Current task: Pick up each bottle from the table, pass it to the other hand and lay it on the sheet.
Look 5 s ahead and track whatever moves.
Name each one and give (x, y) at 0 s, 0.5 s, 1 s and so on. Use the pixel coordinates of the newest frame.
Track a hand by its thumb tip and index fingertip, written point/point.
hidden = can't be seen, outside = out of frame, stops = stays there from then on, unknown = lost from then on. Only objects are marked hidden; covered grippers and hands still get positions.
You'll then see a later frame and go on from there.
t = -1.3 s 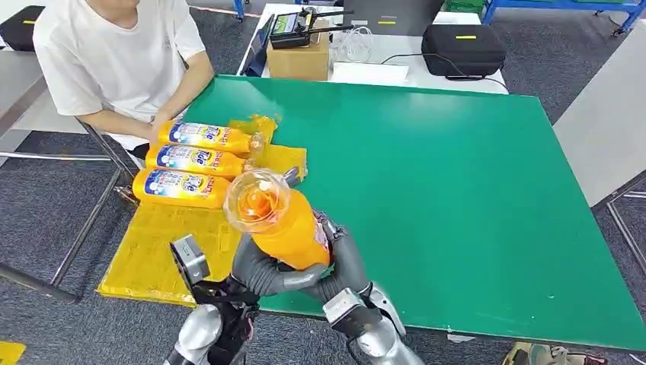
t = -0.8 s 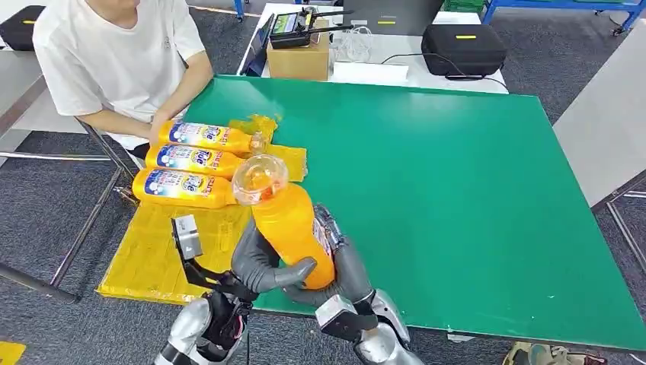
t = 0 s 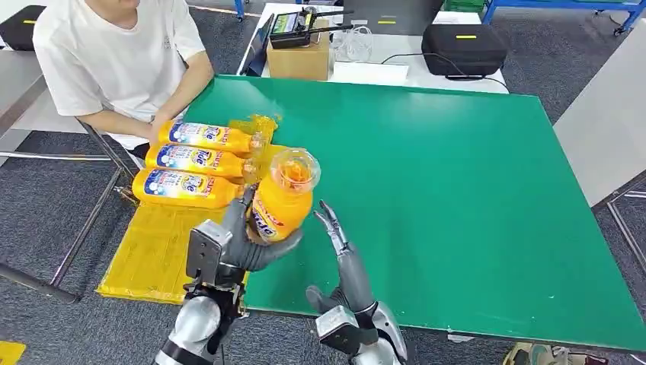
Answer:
orange detergent bottle: (277, 205) (252, 214) (233, 230) (233, 241) (233, 237) (231, 236) (237, 241) (247, 248) stops
left robot hand: (301, 233)/(252, 188) (272, 234)/(250, 189) (250, 247)/(244, 206) (246, 259)/(249, 219) (242, 260)/(252, 212) (241, 257)/(250, 201) (255, 256)/(249, 192) (273, 253)/(252, 181) (277, 236)/(243, 162) (280, 231)/(240, 160) (277, 235)/(232, 167)
right robot hand: (310, 289)/(322, 202) (327, 294)/(330, 206) (335, 291)/(332, 203) (338, 286)/(331, 203) (336, 276)/(326, 199) (332, 271)/(323, 197) (335, 274)/(325, 200) (338, 275)/(326, 201) (350, 268)/(348, 192) (351, 261)/(389, 191) (375, 251)/(433, 198)
human hand on the left: (168, 129)/(172, 144) (168, 129)/(172, 144) (168, 129)/(172, 145) (170, 132)/(174, 146) (172, 135)/(176, 149) (172, 134)/(176, 149) (171, 131)/(176, 146) (171, 127)/(176, 140) (187, 63)/(191, 71) (209, 49)/(223, 50) (223, 51)/(245, 50)
human hand on the right: (151, 124)/(154, 144) (151, 124)/(154, 144) (152, 125)/(155, 145) (154, 128)/(157, 146) (156, 130)/(159, 149) (157, 130)/(160, 148) (157, 127)/(161, 145) (156, 123)/(161, 140) (157, 120)/(159, 138) (159, 114)/(159, 132) (161, 110)/(159, 127)

